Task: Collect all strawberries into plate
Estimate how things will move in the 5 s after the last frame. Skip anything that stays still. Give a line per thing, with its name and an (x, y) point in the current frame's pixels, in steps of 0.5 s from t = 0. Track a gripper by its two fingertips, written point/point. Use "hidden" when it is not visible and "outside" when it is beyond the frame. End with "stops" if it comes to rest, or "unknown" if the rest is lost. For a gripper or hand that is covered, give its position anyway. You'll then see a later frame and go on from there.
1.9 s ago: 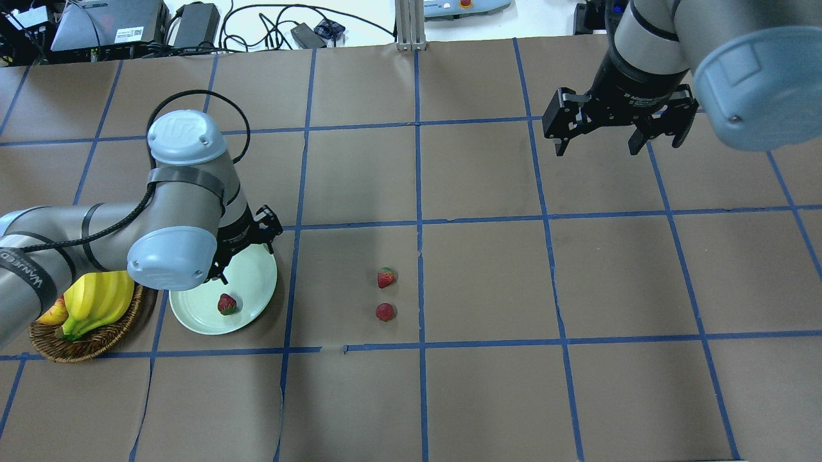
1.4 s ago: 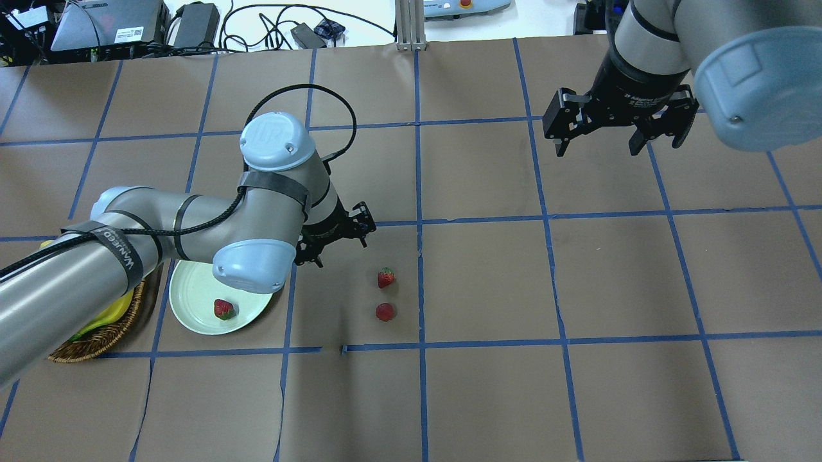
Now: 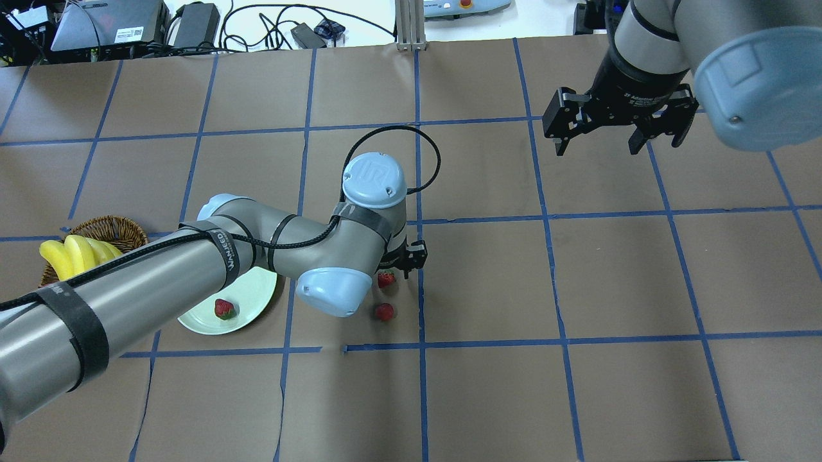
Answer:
pointed red strawberry: (385, 277) (385, 278) (358, 271) (298, 276) (244, 294) (242, 295) (249, 280) (256, 264) hidden hidden hidden
robot's left gripper: (368, 280)/(405, 273) (377, 281)/(394, 278) (352, 267)/(368, 265) (294, 279)/(310, 279) (225, 296)/(242, 298) (211, 296)/(243, 300) (244, 282)/(290, 284) (337, 272)/(381, 267) (370, 294)/(412, 286) (369, 308)/(408, 301) (368, 310)/(397, 305)

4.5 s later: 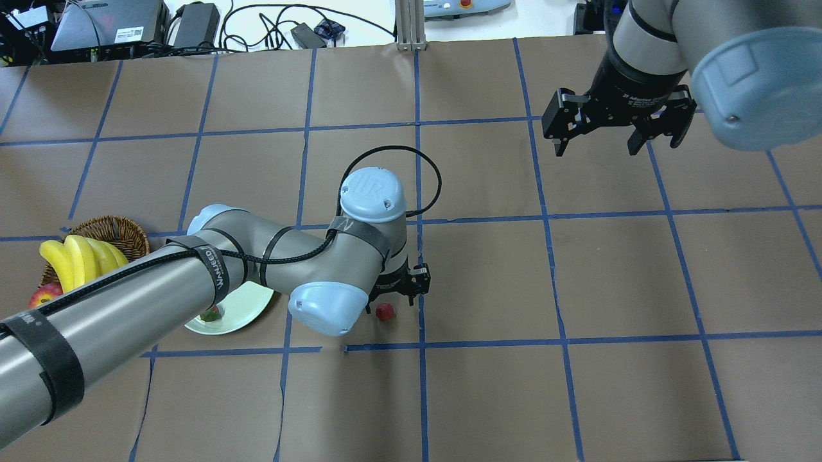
round red strawberry: (384, 312) (383, 311) (382, 310) (364, 292) (289, 271) (228, 276) (231, 285) stops
robot's left gripper: (369, 308)/(408, 300) (368, 310)/(398, 305) (372, 310)/(389, 307) (364, 291)/(380, 288) (275, 266)/(292, 265) (215, 274)/(231, 274) (198, 269)/(239, 269) (161, 203)/(219, 204) (203, 149)/(267, 152) (221, 145)/(286, 142) (217, 149)/(281, 137)

